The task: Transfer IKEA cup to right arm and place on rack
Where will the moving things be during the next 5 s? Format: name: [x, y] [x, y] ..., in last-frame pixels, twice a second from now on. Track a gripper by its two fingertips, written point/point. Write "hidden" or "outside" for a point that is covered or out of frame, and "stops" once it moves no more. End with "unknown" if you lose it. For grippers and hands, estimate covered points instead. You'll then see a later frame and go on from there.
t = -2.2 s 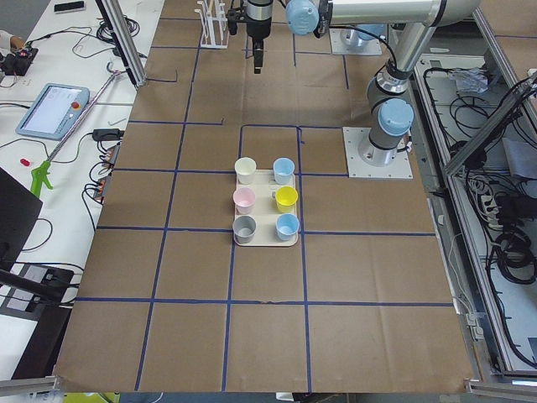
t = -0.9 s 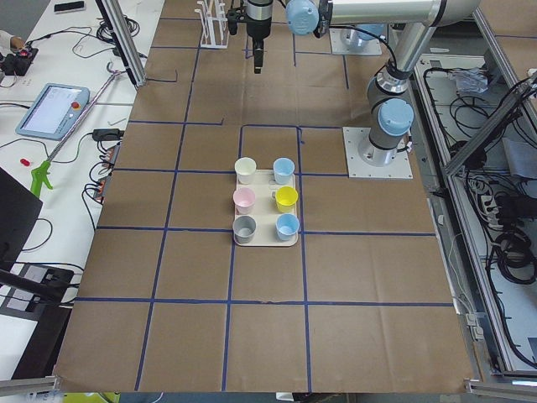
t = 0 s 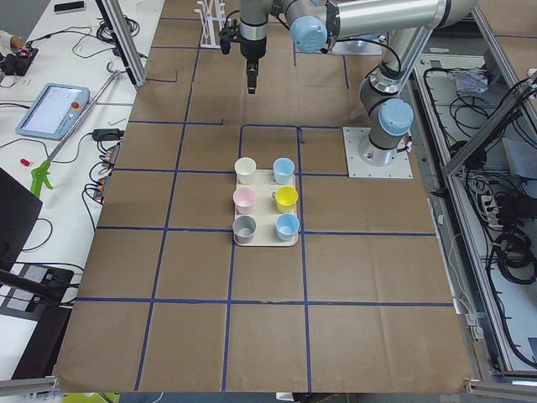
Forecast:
cream cup: [245, 170] [245, 170] [245, 170] [245, 170] [245, 170] [245, 170] [245, 171] [239, 158] [229, 136] [218, 114] [204, 68]
robot's left gripper: [252, 95]/[253, 77] [252, 124]/[254, 104] [248, 146]/[249, 126] [245, 163]/[247, 143] [244, 170]/[246, 151] [249, 170]/[250, 152] [248, 166]/[249, 159] [246, 163]/[246, 162] [241, 147]/[241, 146] [223, 110]/[223, 110] [212, 65]/[212, 64]

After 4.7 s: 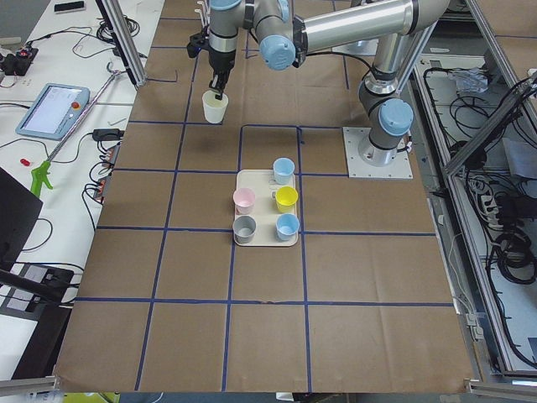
cream cup: [215, 107] [201, 53] [201, 28] [213, 25] [229, 31] [232, 28] [235, 24] stops
robot's left gripper: [219, 97]/[219, 96] [207, 49]/[207, 48] [207, 16]/[208, 16] [230, 26]/[230, 26] [238, 28]/[239, 27] [245, 20]/[246, 20] stops
robot's right gripper: outside outside outside outside/[253, 1] outside/[259, 10] [251, 4]/[264, 22] [239, 2]/[252, 19] [231, 5]/[245, 23] [230, 11]/[243, 28] stops

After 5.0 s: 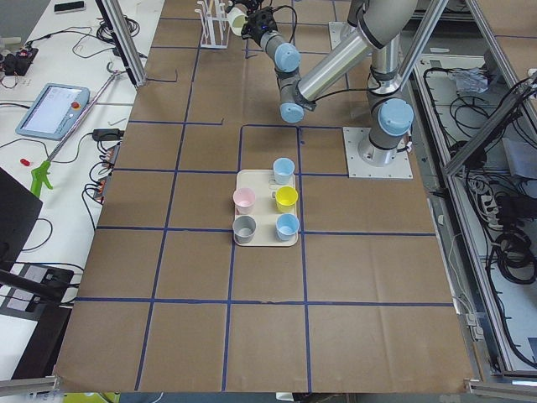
cream cup: [237, 22] [238, 21] [238, 21] [237, 19] [223, 10] [205, 1] [200, 1] [194, 0] [192, 0] [193, 0] [197, 3]
robot's left gripper: [247, 19]/[248, 19] [247, 19]/[248, 19] [242, 21]/[250, 16] [231, 32]/[250, 21] [218, 47]/[237, 34] [196, 64]/[209, 45] [187, 77]/[194, 58] [216, 91]/[218, 74] [243, 79]/[243, 61] [257, 73]/[256, 56] [272, 90]/[270, 72]
robot's right gripper: [228, 14]/[241, 30] [228, 18]/[239, 30] [228, 17]/[239, 29] [227, 15]/[237, 28] [214, 4]/[223, 16] outside outside outside outside outside [190, 4]/outside

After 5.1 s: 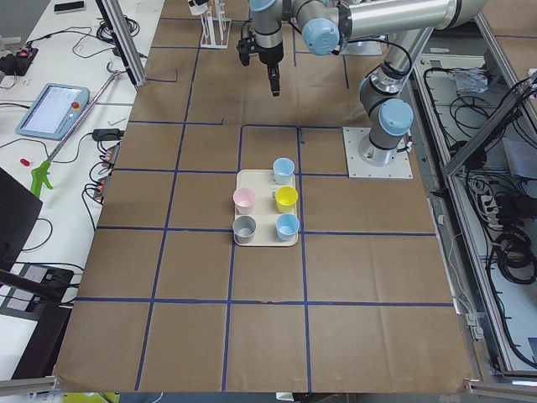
cream cup: [198, 4] [199, 16] stops
light blue cup: [284, 170] [284, 170] [284, 170] [284, 170] [284, 171] [284, 171] [284, 172] [269, 150] [252, 125] [235, 100] [222, 69]
robot's left gripper: [277, 97]/[275, 78] [294, 134]/[291, 114] [292, 150]/[290, 130] [287, 160]/[286, 141] [285, 172]/[284, 152] [284, 173]/[284, 154] [283, 169]/[283, 161] [281, 165]/[281, 164] [264, 140]/[264, 140] [241, 95]/[241, 95] [223, 59]/[224, 58]
robot's right gripper: [191, 5]/outside [192, 5]/outside [191, 3]/outside outside outside outside outside outside/[221, 1] outside/[236, 5] outside/[240, 7] outside/[241, 9]

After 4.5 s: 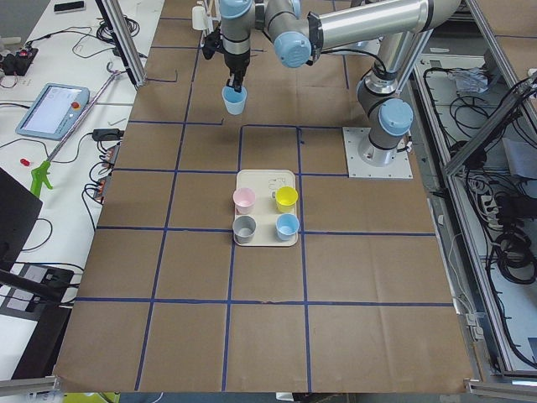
light blue cup: [234, 99] [221, 68] [209, 37] [209, 26] [216, 24] [222, 23] stops
robot's left gripper: [240, 94]/[240, 93] [223, 57]/[223, 57] [212, 25]/[212, 24] [213, 24]/[213, 24] [228, 20]/[229, 20] [233, 18]/[233, 18] stops
robot's right gripper: outside/[240, 7] outside/[241, 9] outside/[241, 10] outside/[240, 10] outside/[243, 16] [232, 1]/[244, 20] [228, 6]/[241, 25] [221, 8]/[235, 26] [216, 11]/[230, 29] [215, 15]/[228, 32] [216, 18]/[226, 31]

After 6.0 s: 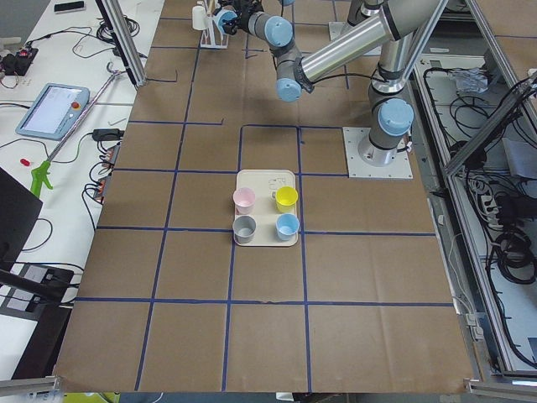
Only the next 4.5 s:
light blue cup: [226, 22] hidden hidden hidden hidden hidden hidden hidden hidden [202, 2]
robot's left gripper: [225, 23]/[243, 10] [216, 31]/[234, 16] [205, 51]/[219, 33] [200, 76]/[208, 57] [221, 91]/[226, 74] [251, 85]/[250, 67] [257, 76]/[255, 59] stops
robot's right gripper: [215, 17]/[226, 30] [206, 8]/[217, 22] outside/[202, 2] outside outside outside outside outside outside outside

